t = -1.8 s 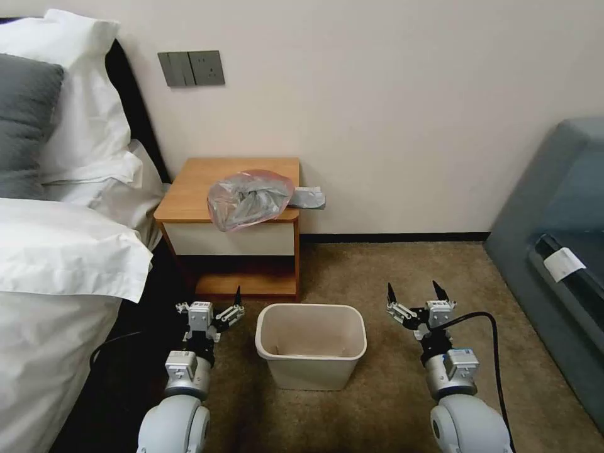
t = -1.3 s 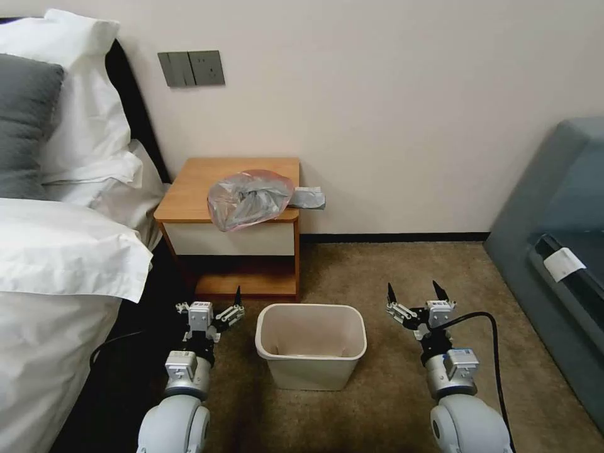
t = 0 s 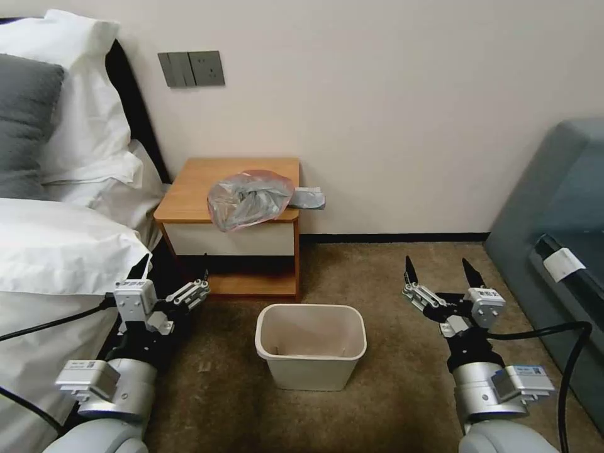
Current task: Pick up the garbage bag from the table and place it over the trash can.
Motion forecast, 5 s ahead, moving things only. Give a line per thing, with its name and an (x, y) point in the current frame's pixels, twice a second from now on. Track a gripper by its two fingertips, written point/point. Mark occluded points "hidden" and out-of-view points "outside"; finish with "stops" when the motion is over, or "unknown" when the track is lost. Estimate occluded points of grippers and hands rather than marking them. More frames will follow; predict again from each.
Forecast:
gray garbage bag with pink rim: (259, 199) (259, 199) (259, 199) (259, 199) (259, 199) (257, 199) (254, 200) (253, 213) (269, 263) (267, 290) (258, 309)
robot's left gripper: (148, 255)/(206, 254) (147, 252)/(204, 250) (137, 255)/(195, 252) (137, 254)/(194, 250) (134, 255)/(192, 250) (131, 256)/(190, 251) (129, 256)/(188, 251) (129, 256)/(189, 252) (136, 256)/(195, 253) stops
robot's right gripper: (464, 262)/(409, 259) (449, 251)/(406, 241) (388, 236)/(377, 216) (359, 221)/(354, 196) (336, 213)/(331, 188) (315, 205)/(312, 186) (310, 199)/(309, 193) (312, 201)/(312, 201) (313, 238)/(313, 238) (289, 259)/(289, 259) (280, 269)/(280, 269)

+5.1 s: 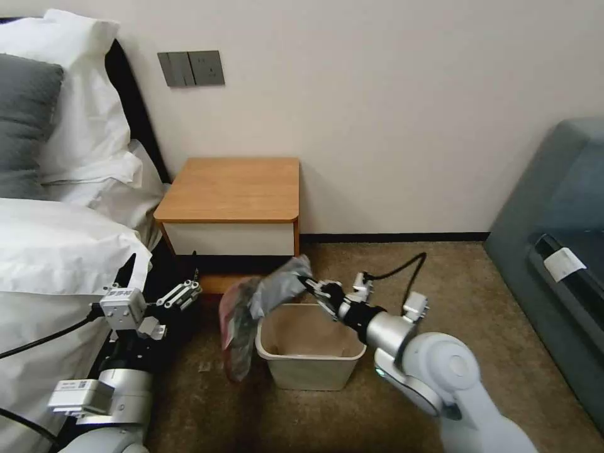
gray garbage bag with pink rim: (257, 312) (268, 327) (277, 338) (279, 339) (281, 339) (288, 338) stops
robot's left gripper: (135, 255)/(194, 252) (136, 255)/(195, 252) (140, 255)/(197, 252) (141, 256)/(198, 252) (143, 255)/(199, 252) (147, 258)/(203, 256) (216, 285)/(261, 292) (242, 298)/(284, 306) (249, 319)/(289, 326) (240, 324)/(280, 327) (233, 325)/(273, 326)
robot's right gripper: (289, 275)/(289, 275) (327, 293)/(327, 293) (339, 322)/(339, 322) (345, 333)/(340, 327) (363, 331)/(345, 308) (362, 320)/(338, 293) (367, 311)/(341, 288) (370, 315)/(344, 291) (375, 318)/(349, 293) (376, 323)/(350, 299) (376, 325)/(350, 301)

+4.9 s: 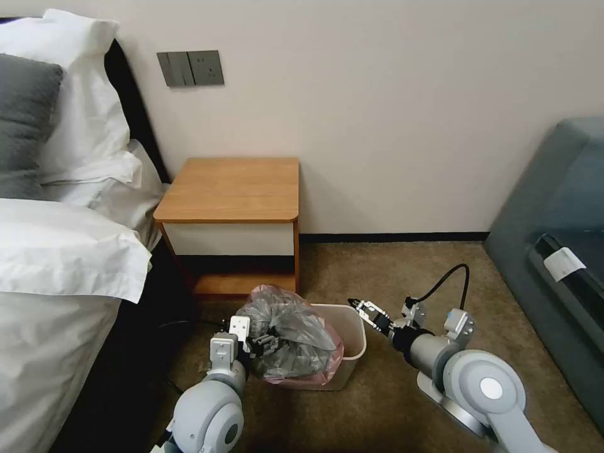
gray garbage bag with pink rim: (289, 336) (292, 336) (294, 338) (295, 340) (283, 323) (272, 306) (271, 303) (269, 301) (268, 298) (276, 295) (284, 292)
beige trash can: (311, 345) (311, 345) (313, 346) (317, 344) (308, 326) (299, 308) (298, 306) (297, 305) (295, 303) (295, 299) (295, 294)
robot's left gripper: (233, 325)/(273, 326) (242, 329)/(278, 330) (256, 329)/(274, 330) (265, 331)/(270, 331) (262, 320)/(266, 320) (243, 291)/(247, 291) (238, 286)/(243, 286) (238, 283)/(243, 284) (239, 282)/(244, 282) (239, 284)/(244, 284) (232, 279)/(236, 278)
robot's right gripper: (376, 325)/(350, 301) (375, 326)/(349, 302) (376, 327)/(350, 303) (375, 324)/(349, 301) (354, 302)/(323, 297) (317, 288)/(285, 307) (292, 281)/(257, 301) (277, 284)/(260, 291) (271, 287)/(271, 287) (298, 269)/(298, 269) (323, 255)/(323, 255)

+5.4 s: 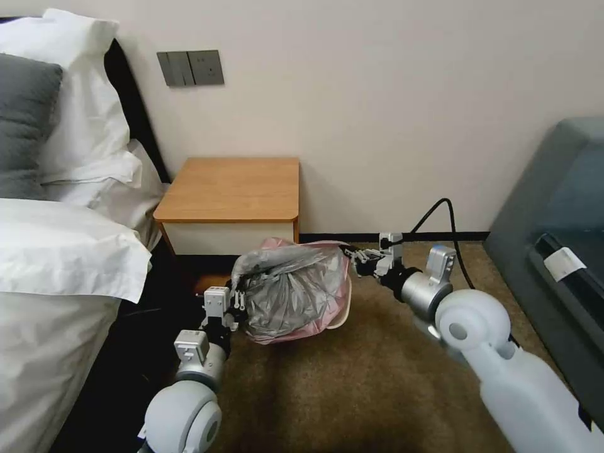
gray garbage bag with pink rim: (291, 290) (294, 287) (295, 284) (293, 280) (289, 274) (288, 273) (289, 273) (289, 275) (286, 270) (285, 269) (284, 275)
beige trash can: (295, 291) (297, 287) (297, 284) (294, 280) (289, 274) (288, 273) (289, 273) (289, 274) (286, 270) stops
robot's left gripper: (238, 274)/(243, 274) (238, 267)/(243, 267) (237, 266)/(241, 266) (233, 267)/(238, 267) (227, 260)/(231, 260) (227, 259)/(231, 259) (227, 260)/(232, 260) (228, 261)/(232, 261) (226, 260)/(230, 260) (220, 258)/(224, 257) (220, 258)/(225, 258)
robot's right gripper: (341, 245)/(341, 245) (355, 247)/(355, 247) (359, 249)/(351, 249) (368, 248)/(345, 244) (372, 300)/(344, 289) (336, 319)/(318, 298) (316, 310)/(306, 297) (311, 307)/(311, 307) (316, 313)/(315, 313) (315, 315)/(315, 315) (312, 321)/(312, 321)

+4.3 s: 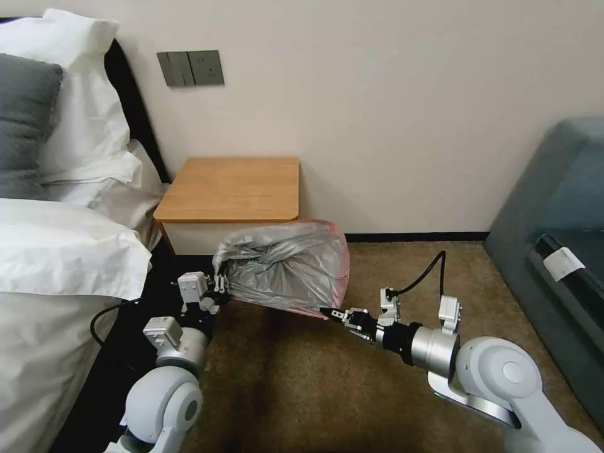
gray garbage bag with pink rim: (285, 267) (284, 273) (284, 275) (282, 275) (275, 277) (272, 280) (274, 281) (278, 282) (282, 282) (286, 281) (288, 271)
beige trash can: (284, 267) (283, 270) (284, 273) (281, 273) (274, 275) (272, 277) (274, 278) (277, 279) (280, 280) (284, 280) (286, 272)
robot's right gripper: (324, 311)/(324, 311) (310, 322)/(310, 322) (313, 316)/(313, 316) (311, 316)/(311, 316) (333, 316)/(318, 318) (380, 249)/(343, 264) (356, 246)/(323, 264) (341, 247)/(326, 255) (338, 249)/(338, 249) (345, 246)/(345, 246) (339, 240)/(339, 240)

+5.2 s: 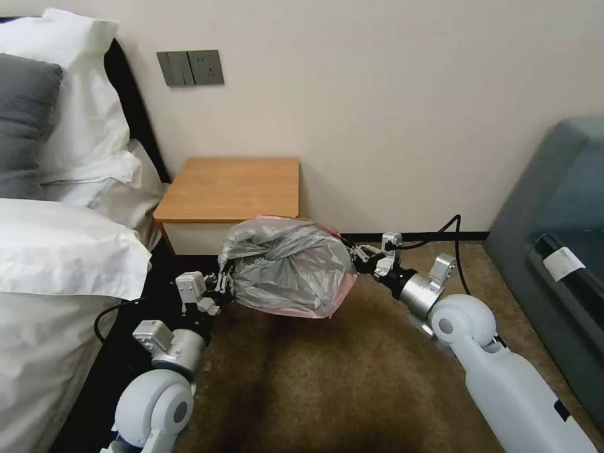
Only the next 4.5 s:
gray garbage bag with pink rim: (288, 266) (288, 264) (290, 261) (288, 263) (285, 261) (282, 261) (280, 262) (275, 260) (274, 258) (281, 257)
beige trash can: (287, 268) (288, 265) (291, 262) (288, 263) (285, 261) (283, 261) (281, 262) (276, 260) stops
robot's left gripper: (228, 256)/(233, 255) (227, 248)/(231, 248) (233, 248)/(237, 247) (229, 246)/(232, 245) (228, 244)/(231, 243) (229, 242)/(232, 240) (226, 247)/(230, 246) (215, 245)/(219, 243) stops
robot's right gripper: (335, 238)/(335, 238) (334, 245)/(334, 246) (336, 241)/(336, 241) (338, 249)/(338, 249) (336, 247)/(336, 247) (332, 251)/(332, 251) (353, 240)/(341, 251) (375, 260)/(348, 267) (338, 297)/(320, 288) (341, 298)/(323, 287)

